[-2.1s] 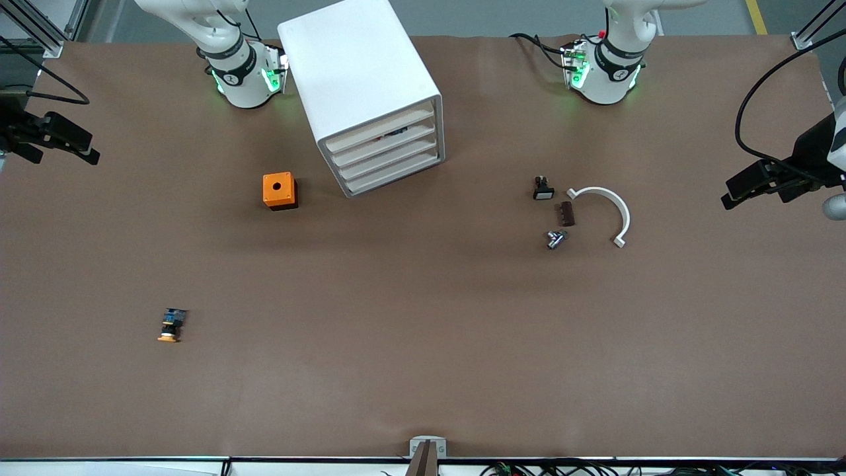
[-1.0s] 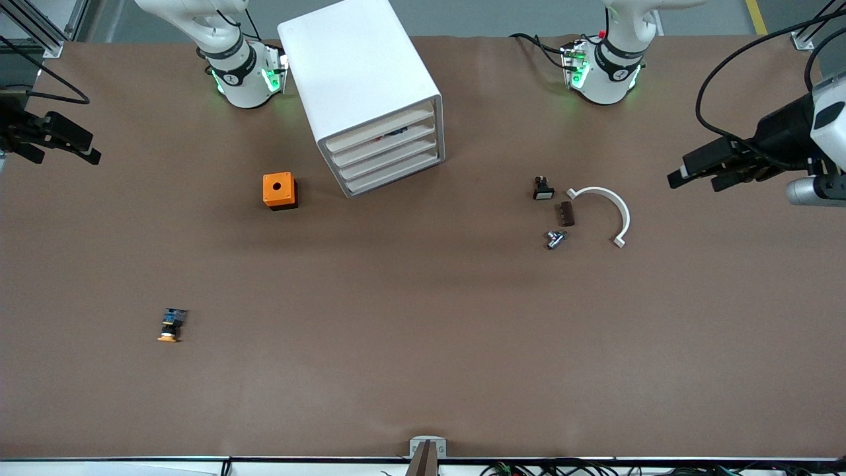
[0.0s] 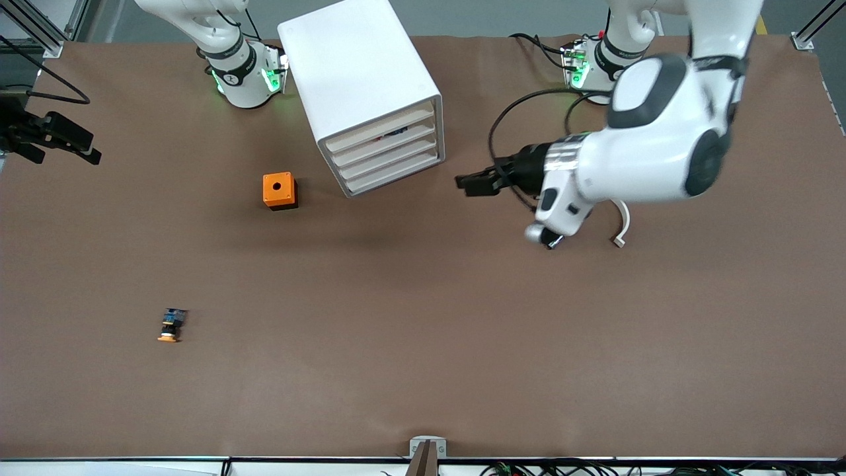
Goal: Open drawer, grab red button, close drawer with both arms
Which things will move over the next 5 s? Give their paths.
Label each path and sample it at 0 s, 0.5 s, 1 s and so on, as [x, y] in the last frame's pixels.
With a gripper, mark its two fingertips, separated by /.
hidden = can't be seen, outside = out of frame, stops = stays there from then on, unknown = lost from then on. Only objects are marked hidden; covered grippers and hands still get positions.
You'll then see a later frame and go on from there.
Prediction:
robot's left gripper: [455, 183]/[490, 165] [418, 222]/[438, 184] [399, 227]/[414, 189] [409, 202]/[418, 165] [419, 171]/[423, 140] [422, 162]/[423, 139] [420, 154]/[419, 141] [420, 142]/[420, 130] [414, 129]/[413, 119] [412, 122]/[411, 118] [416, 126]/[415, 125]
robot's right gripper: [45, 159]/[97, 160] [45, 159]/[97, 160] [48, 163]/[100, 164] [79, 194]/[126, 196] [81, 210]/[126, 213] [86, 209]/[132, 212] [104, 205]/[148, 213] [130, 200]/[172, 213] [153, 194]/[195, 210] [172, 190]/[212, 209] [214, 188]/[252, 209]

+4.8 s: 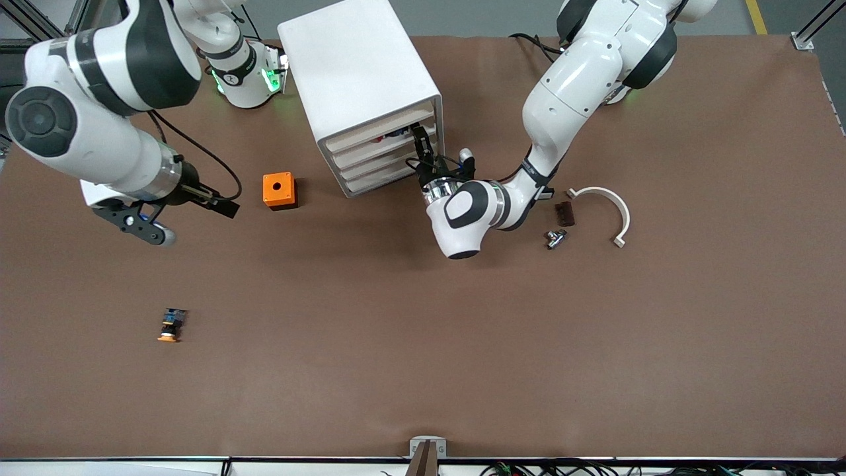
white drawer: [369, 106] [379, 125] [388, 143] [395, 160] stops
red push button with black body: [395, 131] [404, 148] [413, 166] [423, 183] [422, 190] [422, 192] [423, 193] [421, 192] [348, 223] [261, 260] [213, 290]
robot's left gripper: [413, 123]/[413, 121] [424, 141]/[424, 139] [435, 159]/[435, 158] [448, 179]/[448, 177] [450, 198]/[454, 179] [452, 223]/[469, 192] [457, 251]/[478, 219] [451, 268]/[479, 242] [444, 270]/[476, 249] [424, 259]/[458, 242] [405, 241]/[438, 224]
robot's right gripper: [195, 189]/[234, 210] [257, 182]/[291, 206] [315, 167]/[346, 193] [362, 166]/[389, 193] [394, 169]/[417, 196] [408, 173]/[428, 200] [417, 183]/[427, 198] [419, 181]/[428, 193] [354, 203]/[369, 213] [249, 256]/[266, 262] [199, 289]/[215, 292]

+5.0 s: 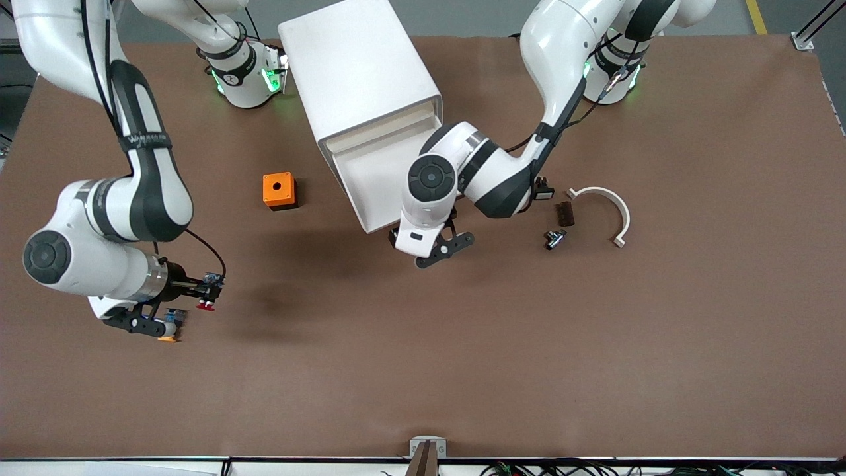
white drawer: [395, 165] [390, 156] [382, 138] [374, 120] [368, 105] stops
red push button with black body: [209, 292] [215, 306] [218, 312] [220, 317] stops
robot's left gripper: [403, 240]/[437, 223] [387, 219]/[420, 204] [378, 201]/[411, 186] [370, 183]/[402, 167] [364, 167]/[395, 151] [363, 167]/[394, 150] [363, 168]/[393, 151] [395, 186]/[430, 167] [508, 153]/[553, 141] [657, 143]/[705, 136] [717, 163]/[764, 158]
robot's right gripper: [200, 290]/[216, 293] [206, 304]/[221, 306] [207, 311]/[221, 313] [211, 317]/[225, 318] [195, 322]/[228, 325] [154, 301]/[194, 300] [115, 259]/[161, 258] [81, 223]/[130, 223] [65, 221]/[116, 222] [56, 212]/[106, 214] [55, 200]/[107, 201]

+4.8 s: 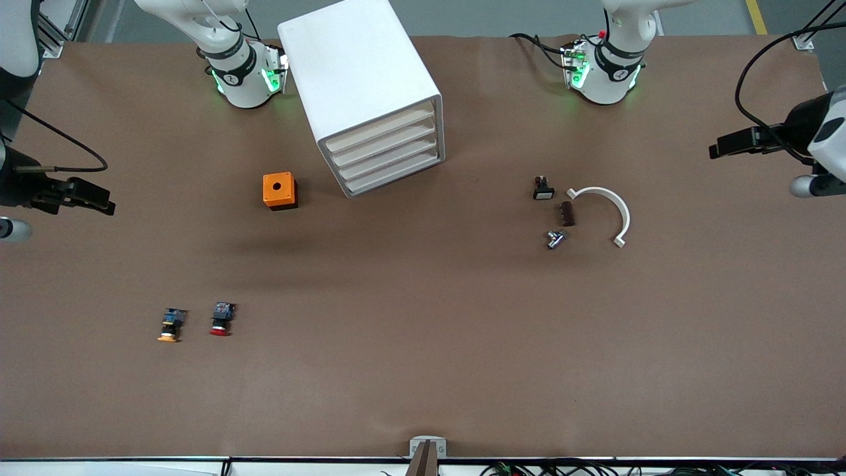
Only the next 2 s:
robot's left gripper: [709, 152]/[757, 148] [713, 172]/[760, 168] [716, 179]/[763, 176] [726, 182]/[775, 179] [733, 167]/[787, 166]
robot's right gripper: [60, 209]/[111, 210] [44, 181]/[97, 182] [36, 167]/[91, 168] stops

